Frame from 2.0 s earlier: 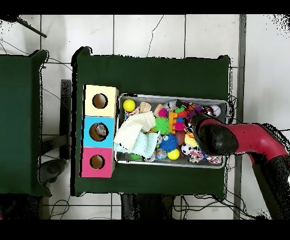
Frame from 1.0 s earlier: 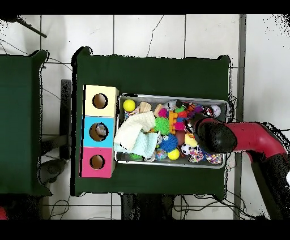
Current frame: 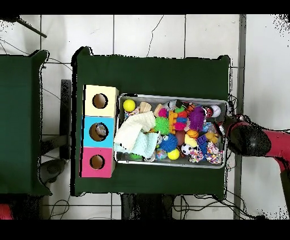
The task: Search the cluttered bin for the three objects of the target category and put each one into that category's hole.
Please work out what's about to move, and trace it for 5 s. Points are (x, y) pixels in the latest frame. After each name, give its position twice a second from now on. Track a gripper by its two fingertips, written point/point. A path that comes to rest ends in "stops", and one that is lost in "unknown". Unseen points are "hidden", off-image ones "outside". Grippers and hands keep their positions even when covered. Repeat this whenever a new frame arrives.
gripper: (217, 121)/(225, 117) (214, 125)/(221, 120) (214, 127)/(221, 122) (218, 128)/(225, 124) (214, 131)/(221, 126) (203, 131)/(209, 125) (199, 129)/(205, 123) (201, 133)/(207, 127) (203, 135)/(210, 130) (201, 135)/(207, 130) (203, 135)/(209, 130)

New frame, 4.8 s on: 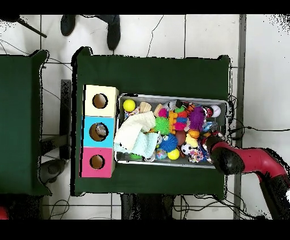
gripper: (202, 135)/(208, 130) (205, 135)/(211, 130) (209, 136)/(215, 131) (214, 135)/(221, 130) (219, 135)/(226, 130) (219, 133)/(226, 128) (214, 131)/(221, 126) (207, 130)/(213, 125) (207, 129)/(213, 124) (209, 127)/(216, 121) (210, 126)/(217, 121)

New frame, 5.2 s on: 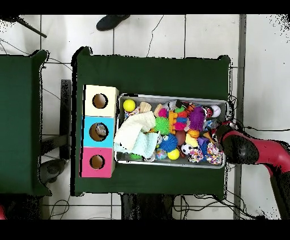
gripper: (210, 126)/(217, 121) (209, 125)/(216, 120) (209, 123)/(216, 119) (209, 123)/(216, 119) (215, 122)/(222, 118) (222, 121)/(230, 116) (221, 121)/(229, 116) (211, 122)/(219, 117) (208, 125)/(214, 119) (206, 128)/(213, 123) (204, 130)/(210, 124)

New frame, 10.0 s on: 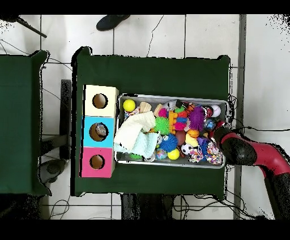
blue toy in clear plastic bag: (210, 124) (211, 123) (211, 123) (213, 122) (216, 121) (219, 118) (212, 113) (197, 107) (186, 103) (178, 104) (169, 105)
gripper: (207, 127)/(212, 120) (209, 124)/(211, 122) (210, 124)/(211, 122) (214, 123)/(216, 121) (219, 123)/(221, 120) (224, 120)/(226, 117) (216, 114)/(219, 111) (203, 108)/(205, 105) (191, 104)/(194, 101) (181, 107)/(184, 104) (171, 105)/(174, 103)

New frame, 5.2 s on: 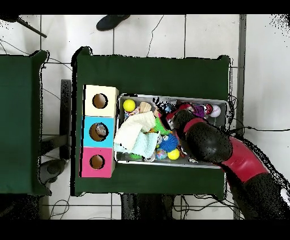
blue toy in clear plastic bag: (164, 105) (147, 107) (127, 105) (112, 103) (98, 101) (97, 108) (99, 115) (100, 116) (99, 116) (97, 117) (96, 116)
gripper: (165, 106)/(169, 104) (147, 109)/(150, 106) (127, 107)/(130, 105) (112, 105)/(115, 103) (98, 102)/(101, 100) (93, 109)/(95, 107) (99, 116)/(102, 115) (100, 117)/(103, 115) (100, 117)/(102, 116) (98, 118)/(100, 117) (94, 119)/(96, 118)

